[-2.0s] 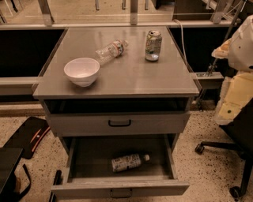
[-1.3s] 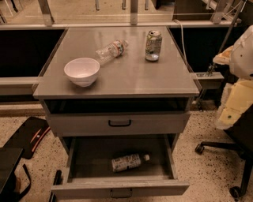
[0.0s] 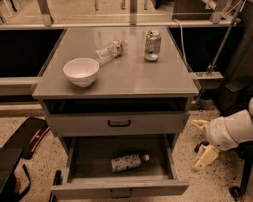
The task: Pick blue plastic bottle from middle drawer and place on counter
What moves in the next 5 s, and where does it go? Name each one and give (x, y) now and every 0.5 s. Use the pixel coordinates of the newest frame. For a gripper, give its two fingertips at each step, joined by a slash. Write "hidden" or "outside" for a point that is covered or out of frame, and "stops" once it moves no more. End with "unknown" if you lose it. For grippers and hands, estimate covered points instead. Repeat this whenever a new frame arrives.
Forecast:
robot gripper: (193, 170)/(191, 122) (184, 171)/(178, 125) (174, 171)/(165, 127) (148, 174)/(140, 130) (132, 178)/(126, 134) (121, 179)/(118, 136) (110, 179)/(109, 138) (112, 181)/(111, 139) (113, 185)/(116, 140) (110, 185)/(114, 140) (113, 181)/(118, 138)

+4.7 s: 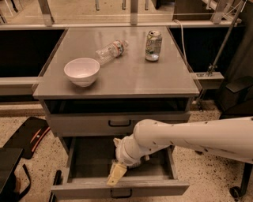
robot gripper: (109, 185)/(114, 140) (114, 179)/(120, 138) (119, 174)/(126, 136) (117, 176)/(125, 138) (115, 179)/(124, 141) (112, 183)/(122, 145) (112, 179)/(123, 144) (112, 175)/(124, 141) (112, 176)/(124, 142) (117, 175)/(128, 144) (119, 176)/(130, 145)

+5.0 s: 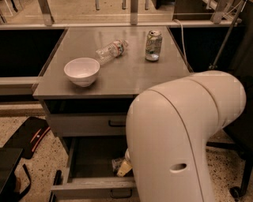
plastic bottle with blue and white label: (130, 162) (130, 162) (130, 163) (130, 163) (130, 164) (130, 163) (130, 163) (127, 156) (124, 150) (121, 146) (120, 146)
robot gripper: (119, 176)/(130, 145) (119, 177)/(130, 147) (119, 178)/(130, 149) (119, 178)/(130, 151) (119, 176)/(128, 154) (121, 173)/(128, 156) (122, 170)/(127, 157) (118, 164)/(124, 151) (115, 158)/(121, 143) (113, 154)/(119, 138) (111, 155)/(117, 138)

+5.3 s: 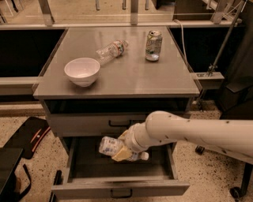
plastic bottle with blue and white label: (123, 150) (117, 151) (108, 134) (111, 126) (116, 102) (123, 77) (135, 52) (142, 42) (153, 46) (151, 64) (147, 74)
robot gripper: (113, 159)/(119, 141) (105, 162)/(112, 139) (94, 148)/(100, 120) (95, 140)/(102, 112) (98, 115)/(107, 85) (103, 90)/(113, 60) (116, 64)/(126, 37) (130, 51)/(139, 28) (140, 54)/(149, 32) (140, 72)/(147, 52) (136, 83)/(141, 64)

